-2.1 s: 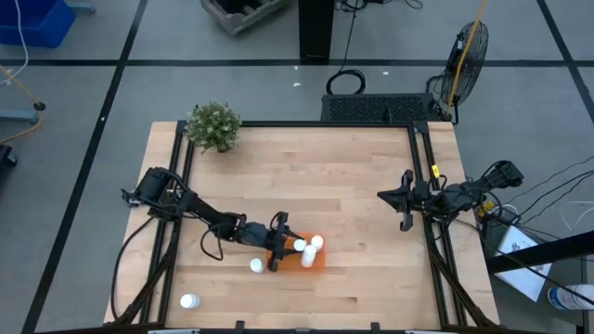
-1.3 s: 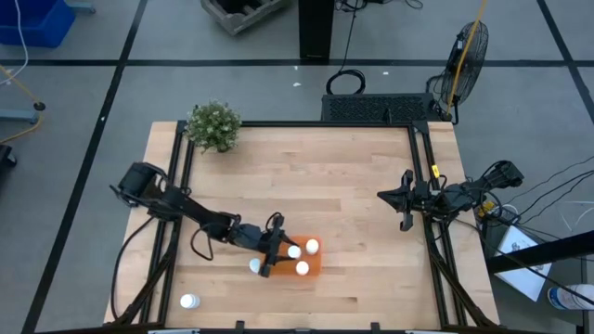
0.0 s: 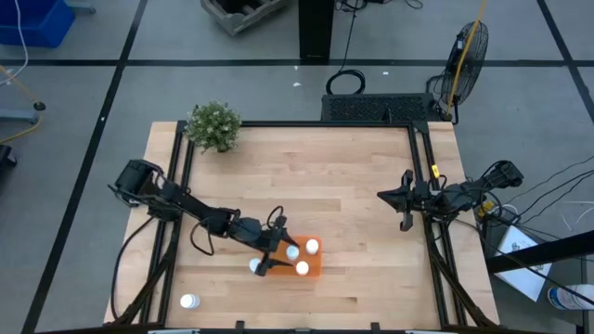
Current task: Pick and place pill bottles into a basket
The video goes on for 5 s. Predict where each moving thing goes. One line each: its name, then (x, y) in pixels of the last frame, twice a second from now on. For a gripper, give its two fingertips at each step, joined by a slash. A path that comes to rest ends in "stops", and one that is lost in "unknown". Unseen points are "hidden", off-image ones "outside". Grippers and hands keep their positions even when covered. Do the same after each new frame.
white pill bottle: (255, 265) (255, 265) (255, 265) (255, 265) (255, 265) (254, 262) (252, 261) (253, 252) (265, 253) (275, 254) (279, 259)
robot's left gripper: (300, 248)/(293, 266) (269, 247)/(262, 265) (257, 247)/(254, 263) (255, 252)/(253, 273) (257, 253)/(257, 275) (261, 255)/(261, 269) (258, 256)/(258, 267) (261, 241)/(260, 252) (271, 235)/(271, 247) (282, 249)/(281, 261) (285, 253)/(283, 265)

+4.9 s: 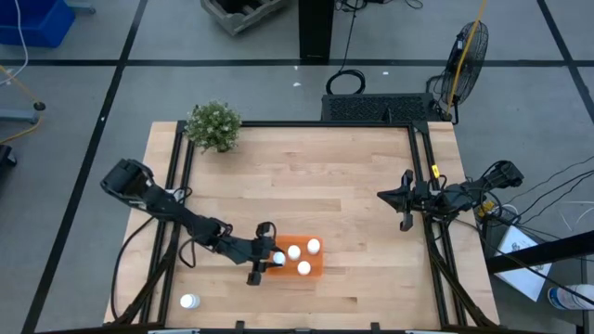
robot's left gripper: (285, 254)/(283, 264) (286, 255)/(285, 265) (287, 254)/(283, 273) (250, 267)/(245, 283) (214, 280)/(215, 291) (185, 288)/(193, 297) (185, 290)/(195, 296) (180, 289)/(191, 296) (174, 290)/(186, 297) (175, 292)/(193, 300) (175, 297)/(193, 306)

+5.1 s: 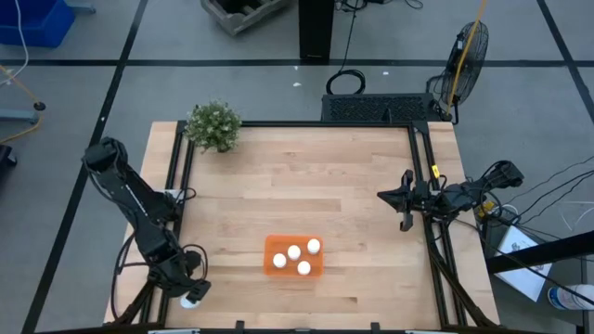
white pill bottle: (190, 301) (190, 301) (191, 302) (191, 304) (191, 306) (196, 306) (208, 301) (220, 295) (224, 294) (230, 290) (237, 281)
robot's left gripper: (176, 296)/(195, 304) (186, 290)/(204, 297) (185, 296)/(204, 302) (185, 307)/(203, 314) (179, 309)/(197, 318) (187, 309)/(196, 314) (200, 301)/(208, 307) (207, 298)/(214, 304) (206, 302)/(214, 307) (221, 290)/(229, 294) (228, 281)/(235, 283)
robot's right gripper: (378, 194)/(378, 194) (378, 194)/(378, 194) (378, 193)/(378, 193) (378, 193)/(378, 193) (378, 193)/(378, 193) (378, 193)/(378, 193) (378, 193)/(378, 193) (378, 193)/(378, 193) (378, 193)/(378, 193) (381, 191)/(381, 191) (374, 206)/(374, 205)

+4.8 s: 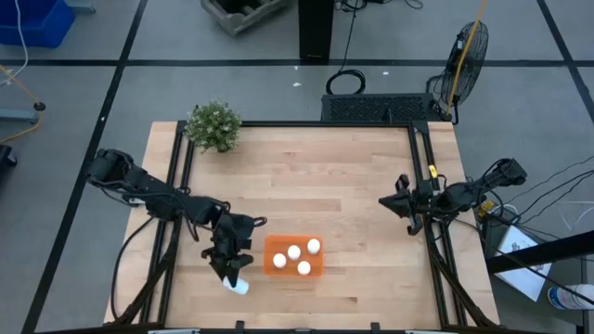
white pill bottle: (236, 284) (239, 277) (252, 270) (264, 262) (268, 254) (267, 251) (267, 251) (272, 249) (277, 247) (284, 245) (300, 239)
robot's left gripper: (226, 284)/(233, 287) (230, 278)/(237, 279) (252, 265)/(259, 263) (258, 261)/(264, 258) (259, 263)/(264, 259) (259, 263)/(264, 260) (259, 263)/(264, 260) (259, 264)/(263, 261) (260, 264)/(264, 261) (277, 250)/(270, 254) (294, 216)/(289, 228)
robot's right gripper: (380, 199)/(380, 199) (360, 218)/(359, 205) (312, 246)/(312, 230) (288, 284)/(287, 265) (272, 274)/(274, 256) (271, 264)/(274, 249) (271, 260)/(275, 246) (269, 258)/(270, 244) (272, 254)/(273, 246) (286, 248)/(288, 240) (304, 240)/(307, 229)

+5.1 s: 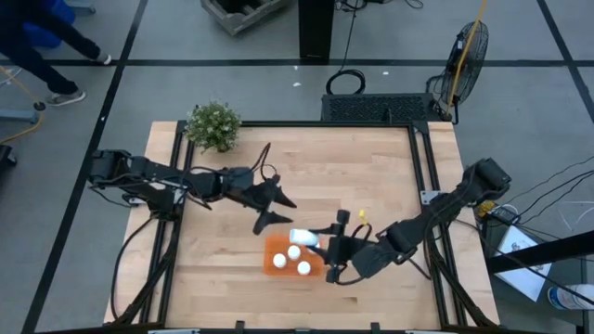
white pill bottle: (303, 238) (311, 216) (309, 214) (307, 216) (303, 215) (303, 211) (289, 214) (275, 221) (268, 230) (274, 241) (276, 243)
robot's left gripper: (296, 209)/(292, 222) (298, 203)/(295, 216) (300, 204)/(296, 217) (299, 204)/(297, 216) (299, 206)/(296, 218) (298, 206)/(296, 216) (287, 204)/(286, 213) (269, 211)/(268, 221) (268, 225)/(266, 235) (273, 232)/(271, 242) (274, 234)/(272, 244)
robot's right gripper: (307, 240)/(310, 229) (312, 221)/(315, 211) (309, 218)/(313, 208) (307, 222)/(309, 212) (305, 221)/(307, 210) (305, 221)/(309, 204) (318, 202)/(326, 186) (332, 188)/(343, 175) (340, 191)/(348, 177) stops

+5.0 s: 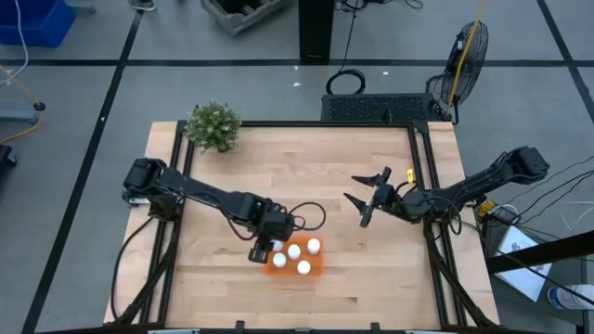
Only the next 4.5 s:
robot's left gripper: (274, 234)/(272, 244) (275, 239)/(272, 249) (278, 236)/(274, 254) (278, 237)/(274, 253) (278, 228)/(278, 229) (266, 216)/(266, 217) (250, 198)/(250, 201) (248, 206)/(248, 209) (241, 209)/(240, 211) (239, 197)/(239, 200)
robot's right gripper: (344, 192)/(351, 177) (344, 192)/(351, 177) (344, 192)/(351, 177) (344, 192)/(351, 177) (343, 194)/(351, 179) (341, 209)/(344, 193) (343, 200)/(343, 199) (355, 194)/(356, 192) (373, 203)/(373, 201) (377, 189)/(377, 187)

